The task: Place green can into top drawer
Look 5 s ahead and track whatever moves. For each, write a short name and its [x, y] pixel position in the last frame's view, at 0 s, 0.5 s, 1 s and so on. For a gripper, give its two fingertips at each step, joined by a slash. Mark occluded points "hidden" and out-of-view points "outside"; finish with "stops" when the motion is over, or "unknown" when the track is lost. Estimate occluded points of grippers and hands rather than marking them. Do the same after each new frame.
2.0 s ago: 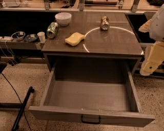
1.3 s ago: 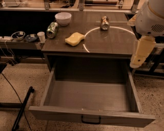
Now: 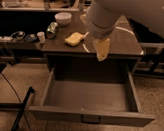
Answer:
robot gripper with yellow fingers: [80, 17]/[101, 60] [67, 5]/[93, 42] [51, 0]/[81, 29] [42, 1]/[73, 29] [40, 3]/[73, 28] [38, 10]/[70, 28] [37, 19]/[68, 31] [41, 23]/[70, 34] [40, 26]/[67, 36] [43, 29]/[64, 36] [47, 33]/[60, 35]

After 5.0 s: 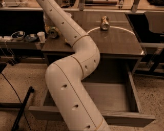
green can: [54, 30] [58, 25] [62, 21] [68, 11] [71, 6] [69, 15] [64, 38] [66, 40] [73, 46] [79, 57] [83, 67]
robot gripper with yellow fingers: [47, 33]/[60, 35] [51, 27]/[63, 31] [55, 21]/[67, 28] [60, 11]/[72, 20] [63, 7]/[75, 17] [61, 15]/[73, 26] [55, 35]/[69, 47] [57, 37]/[71, 49] [63, 45]/[78, 55] [68, 57]/[84, 65] [73, 67]/[88, 74]

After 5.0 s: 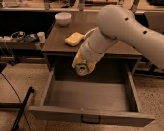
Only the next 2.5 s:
green can: [83, 67] [86, 81] [84, 92] [82, 92] [79, 92] [77, 95]
robot gripper with yellow fingers: [73, 67]/[88, 74] [77, 80]/[92, 86] [76, 91]/[90, 96] [74, 91]/[88, 96] [71, 90]/[85, 96] [66, 86]/[90, 97]

